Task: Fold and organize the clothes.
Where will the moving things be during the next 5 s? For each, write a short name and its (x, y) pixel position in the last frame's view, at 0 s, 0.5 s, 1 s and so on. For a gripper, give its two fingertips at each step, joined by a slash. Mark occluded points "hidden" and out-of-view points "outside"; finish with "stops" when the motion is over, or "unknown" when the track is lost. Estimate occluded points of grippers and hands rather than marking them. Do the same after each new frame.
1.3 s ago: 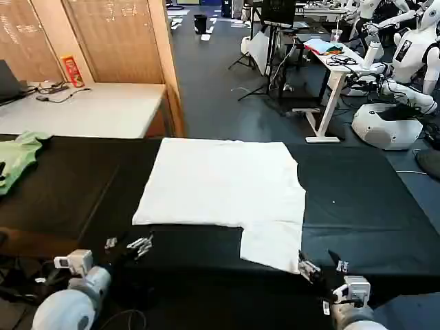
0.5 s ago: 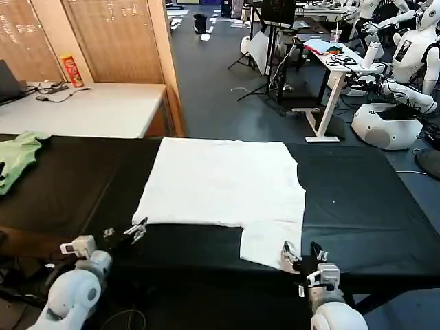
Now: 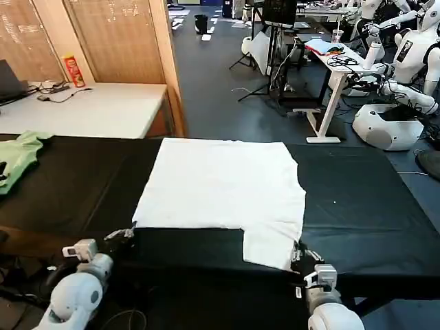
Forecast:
white T-shirt with logo: (228, 191) (228, 190) (228, 189) (228, 186) (228, 185) (228, 185) (228, 186) (227, 194) (227, 204) (228, 216) (228, 216)
robot's left gripper: (139, 223)/(139, 223) (135, 229)/(135, 229) (131, 220)/(131, 220) (138, 194)/(138, 194) (129, 191)/(151, 189) (128, 204)/(151, 203) (136, 212)/(147, 211) (140, 215)/(140, 215) (120, 235)/(145, 237) (112, 257)/(139, 258) (119, 205)/(144, 204)
robot's right gripper: (302, 245)/(303, 245) (317, 252)/(318, 252) (305, 210)/(305, 210) (297, 190)/(298, 190) (288, 197)/(309, 196) (293, 213)/(314, 211) (297, 223)/(306, 223) (309, 230)/(310, 230) (314, 252)/(316, 251) (303, 259)/(330, 255) (305, 184)/(329, 181)

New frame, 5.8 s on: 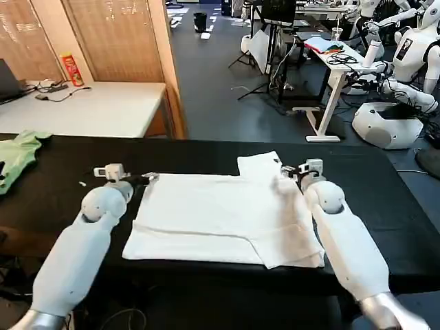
white T-shirt with logo: (228, 216) (228, 216) (228, 216) (227, 218) (226, 222) (225, 227) (225, 230) stops
robot's left gripper: (142, 171)/(162, 170) (148, 173)/(167, 172) (157, 174)/(162, 174) (157, 174)/(161, 174) (149, 171)/(153, 171) (138, 186)/(143, 187) (135, 210)/(140, 211) (124, 225)/(147, 229) (124, 213)/(148, 215) (132, 206)/(153, 204) (143, 206)/(143, 206)
robot's right gripper: (281, 160)/(300, 158) (277, 164)/(295, 163) (279, 167)/(284, 167) (283, 164)/(284, 164) (290, 166)/(291, 166) (299, 194)/(300, 193) (299, 216)/(301, 216) (291, 223)/(313, 216) (304, 195)/(327, 193) (292, 194)/(313, 194) (297, 200)/(299, 200)

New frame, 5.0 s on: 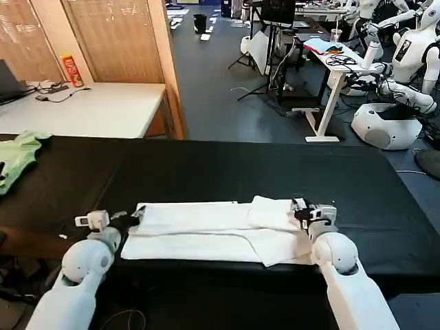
white T-shirt with logo: (224, 232) (225, 231) (225, 230) (225, 230) (225, 230) (212, 230) (194, 228) (200, 228) (214, 228) (219, 228) (220, 228)
robot's left gripper: (143, 206)/(143, 206) (134, 199)/(155, 199) (125, 197)/(147, 196) (132, 216)/(151, 215) (135, 224)/(152, 223) (143, 223)/(143, 223) (101, 213)/(101, 213) (162, 213)/(162, 213) (229, 212)/(229, 212) (250, 212)/(250, 212) (248, 216)/(270, 220)
robot's right gripper: (297, 200)/(299, 200) (290, 199)/(312, 199) (298, 194)/(322, 193) (300, 196)/(325, 195) (298, 194)/(323, 193) (298, 193)/(323, 191) (296, 196)/(321, 195) (301, 204)/(327, 203) (297, 210)/(322, 209) (296, 213)/(321, 211) (291, 210)/(316, 207)

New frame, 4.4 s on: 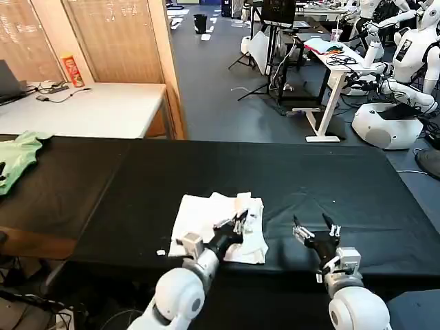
white T-shirt with logo: (219, 228) (220, 228) (220, 228) (220, 229) (220, 229) (220, 229) (188, 222) (145, 207) (137, 203) (173, 220) (180, 224)
robot's left gripper: (248, 211)/(248, 211) (246, 216)/(269, 220) (219, 192)/(242, 196) (175, 200)/(198, 204) (166, 215)/(187, 213) (183, 221)/(185, 220) (175, 214)/(175, 214) (113, 193)/(113, 193) (139, 183)/(139, 183) (206, 208)/(229, 217) (195, 202)/(218, 212)
robot's right gripper: (296, 212)/(322, 211) (293, 211)/(318, 209) (264, 208)/(287, 202) (259, 209)/(281, 201) (262, 205)/(286, 199) (263, 203)/(288, 197) (264, 204)/(289, 198) (263, 205)/(288, 199) (268, 210)/(292, 204) (250, 231)/(273, 225) (226, 227)/(248, 222)

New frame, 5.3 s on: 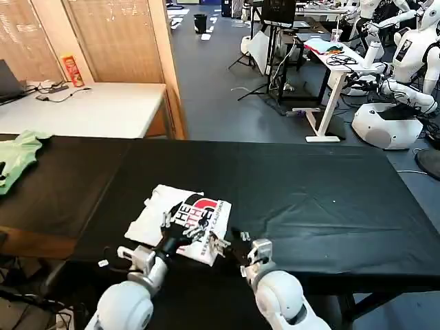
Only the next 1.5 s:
white T-shirt with logo: (180, 224) (192, 222) (204, 220) (215, 217)
robot's left gripper: (188, 204)/(212, 212) (180, 206)/(204, 214) (167, 213)/(192, 219) (162, 222)/(187, 227)
robot's right gripper: (214, 228)/(233, 223) (227, 221)/(228, 221) (252, 210)/(272, 203) (281, 227)/(307, 221)

